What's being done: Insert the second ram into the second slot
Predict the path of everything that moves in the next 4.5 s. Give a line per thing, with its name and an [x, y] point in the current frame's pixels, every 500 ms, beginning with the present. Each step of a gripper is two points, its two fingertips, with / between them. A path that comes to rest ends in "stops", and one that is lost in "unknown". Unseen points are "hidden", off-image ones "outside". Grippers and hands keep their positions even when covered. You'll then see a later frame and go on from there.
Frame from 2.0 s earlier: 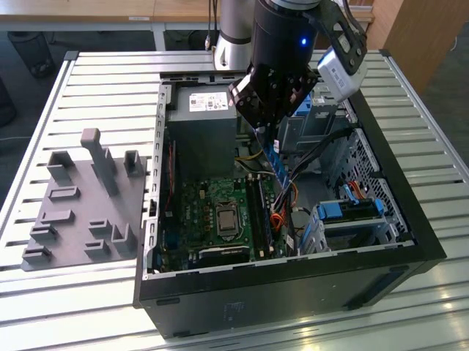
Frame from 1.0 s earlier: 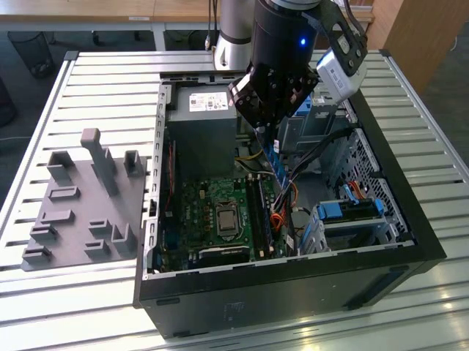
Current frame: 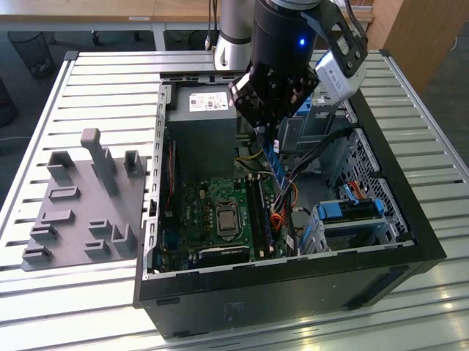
blue RAM stick: [267, 147] [267, 147] [267, 147] [267, 147] [267, 147] [267, 147] [267, 147] [267, 147] [266, 160] [265, 162]
gripper: [264, 163]/[261, 164] [264, 163]/[261, 164] [264, 163]/[261, 164] [264, 163]/[261, 164] [264, 163]/[261, 164] [264, 163]/[261, 164] [264, 163]/[262, 164] [264, 163]/[262, 164] [262, 173]/[260, 174] [262, 175]/[259, 175]

